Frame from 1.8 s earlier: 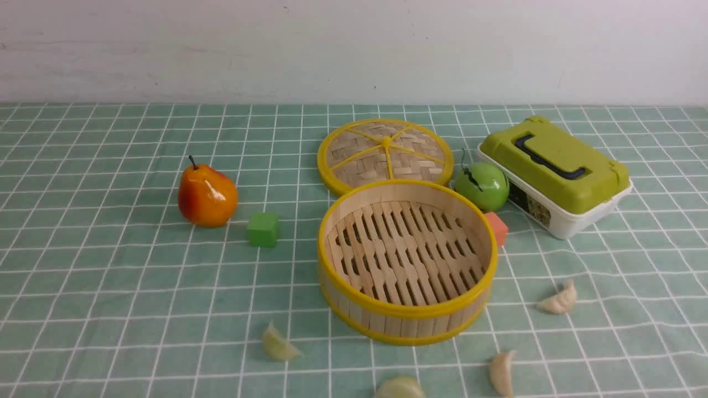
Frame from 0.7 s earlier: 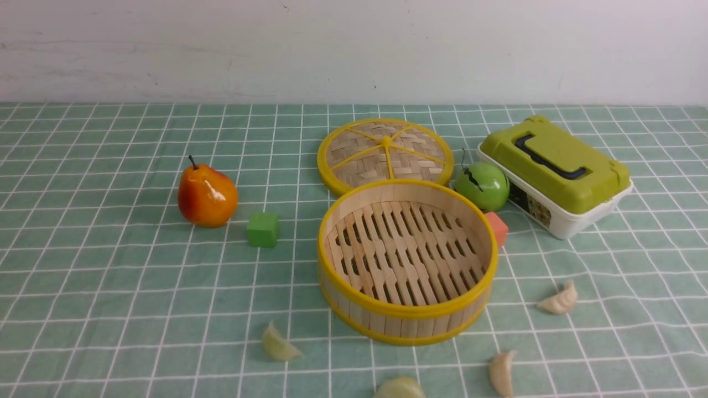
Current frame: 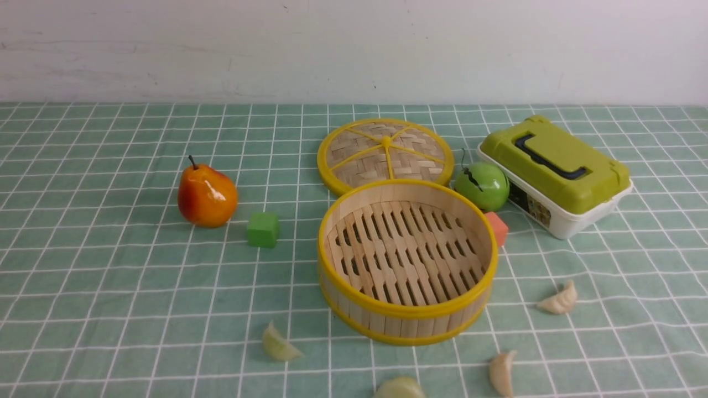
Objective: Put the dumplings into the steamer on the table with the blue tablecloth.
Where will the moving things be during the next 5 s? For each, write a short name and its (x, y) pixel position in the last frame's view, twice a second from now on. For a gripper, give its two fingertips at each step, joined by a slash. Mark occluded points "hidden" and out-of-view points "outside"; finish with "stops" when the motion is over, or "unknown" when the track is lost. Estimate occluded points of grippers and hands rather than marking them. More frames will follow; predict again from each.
pale green dumpling: (280, 345) (280, 345) (280, 345) (280, 345) (280, 345) (282, 345) (281, 320) (353, 249) (405, 219) (409, 230) hidden
robot's left gripper: outside (15, 382)/outside outside (105, 332)/(105, 332) (237, 336)/(265, 339) (257, 345)/(309, 335) (265, 350)/(282, 349) (353, 182)/(370, 182) (403, 223)/(418, 225) (387, 199)/(424, 206) (408, 318)/(424, 357)
robot's right gripper: outside outside outside (596, 329)/(596, 329) (599, 341)/(600, 340) (607, 337)/(608, 335) (606, 338)/(608, 335) (605, 343)/(608, 339) (606, 348)/(609, 344) (612, 349)/(616, 343) outside

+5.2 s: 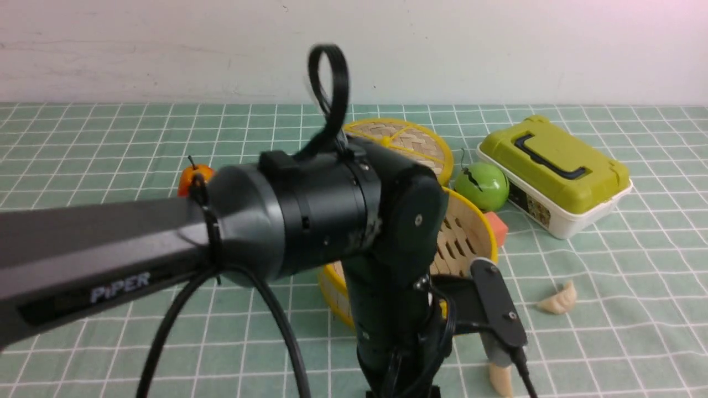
pale green dumpling: hidden hidden (409, 366) (375, 270) (364, 235) stops
beige dumpling: (502, 373) (502, 373) (502, 373) (502, 373) (502, 373) (502, 373) (502, 375) (505, 379) (469, 318) (417, 280) (392, 283)
robot's left gripper: (402, 392)/outside (410, 382)/outside (411, 349)/(421, 372) (365, 203)/(384, 208) (350, 228)/(380, 237) (326, 73)/(361, 81) (174, 207)/(174, 207) (84, 373)/(84, 373) outside outside outside
robot's right gripper: outside outside outside outside (705, 337)/outside (630, 318)/(647, 311) (502, 363)/(549, 354) (476, 380)/(514, 377) (483, 338)/(500, 335) (381, 288)/(396, 280) (376, 286)/(415, 267)

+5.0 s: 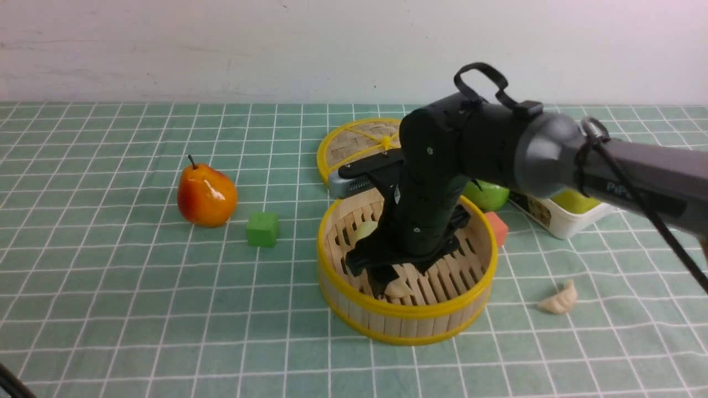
beige dumpling: (559, 300) (560, 298) (562, 296) (564, 296) (565, 255) (467, 257) (431, 258) stops
robot's left gripper: outside outside (28, 383)/(28, 383) outside outside outside outside outside outside stops
robot's right gripper: (376, 286)/(415, 267) (540, 301)/(590, 288) (541, 293)/(583, 310) (547, 292)/(573, 303) (579, 265)/(598, 267) (437, 253)/(453, 249) (424, 275)/(454, 267) (475, 190)/(494, 184) (652, 192)/(652, 192) (699, 181)/(700, 181) (701, 329)/(703, 328)

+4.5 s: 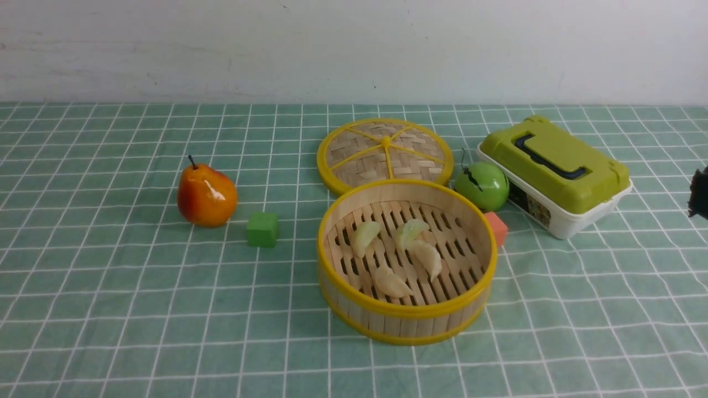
robot's right gripper: (699, 181)/(700, 181) (701, 329)/(703, 328) outside outside outside outside outside stops

